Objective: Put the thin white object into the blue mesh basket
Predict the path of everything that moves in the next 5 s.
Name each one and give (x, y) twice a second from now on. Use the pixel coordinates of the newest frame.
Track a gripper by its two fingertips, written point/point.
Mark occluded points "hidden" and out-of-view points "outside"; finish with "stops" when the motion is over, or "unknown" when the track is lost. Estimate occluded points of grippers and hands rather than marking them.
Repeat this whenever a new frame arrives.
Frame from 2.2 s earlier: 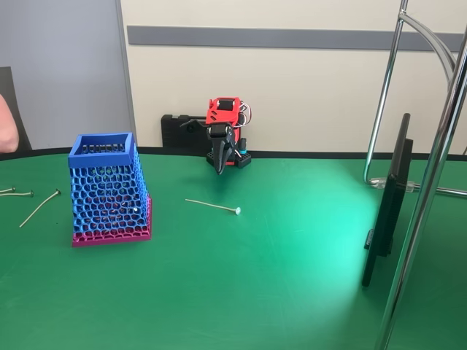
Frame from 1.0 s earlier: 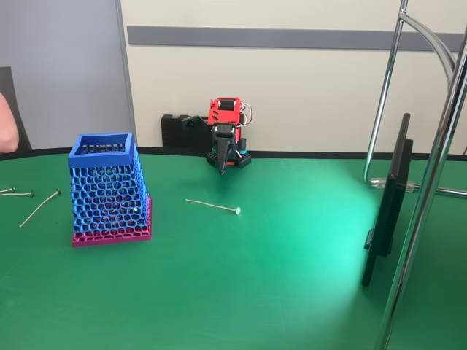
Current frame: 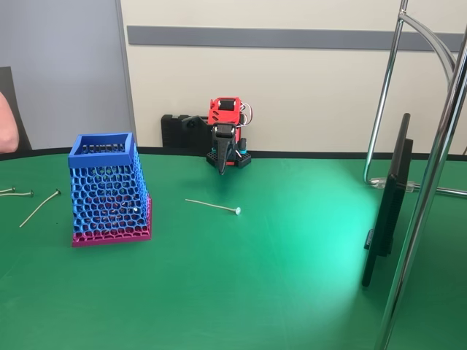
thin white candle wick with metal tab: (215, 206) (215, 206) (215, 206) (215, 206) (215, 206) (215, 206) (215, 206) (215, 206) (215, 206) (216, 202) (219, 181)
gripper: (221, 176)/(221, 176) (222, 177)/(222, 177) (226, 176)/(226, 176) (234, 181)/(234, 181) (239, 190)/(236, 192) (235, 199)/(232, 202) (234, 205)/(230, 208) (234, 209)/(230, 212) (235, 211)/(232, 214) (236, 210)/(235, 211) (245, 184)/(245, 185)

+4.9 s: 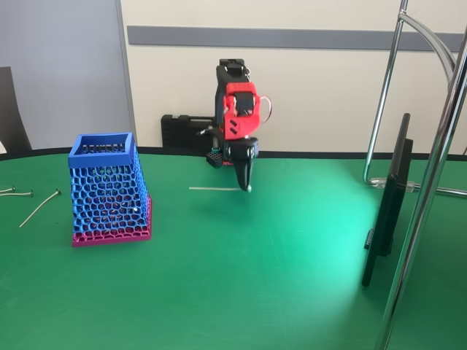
thin white candle wick with metal tab: (222, 189) (208, 149) (172, 137) (150, 127) (136, 119) (124, 129) (103, 137) (102, 163) (101, 168) stops
gripper: (244, 193)/(244, 193) (234, 148)/(234, 148) (191, 132)/(190, 131) (163, 128)/(162, 127) (155, 105)/(155, 104) (132, 117)/(131, 116) (96, 123)/(95, 122) (94, 115)/(82, 102) (151, 116)/(143, 106) (210, 146)/(210, 143) (222, 168)/(222, 168)

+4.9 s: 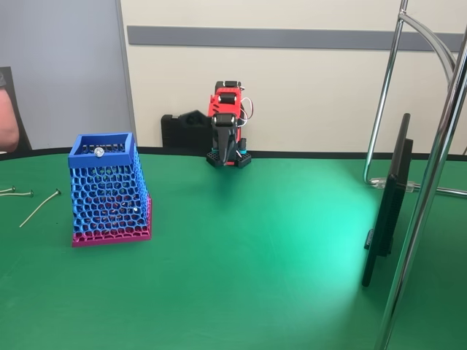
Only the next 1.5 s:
gripper: (222, 164)/(222, 164) (227, 170)/(227, 170) (227, 174)/(227, 174) unknown

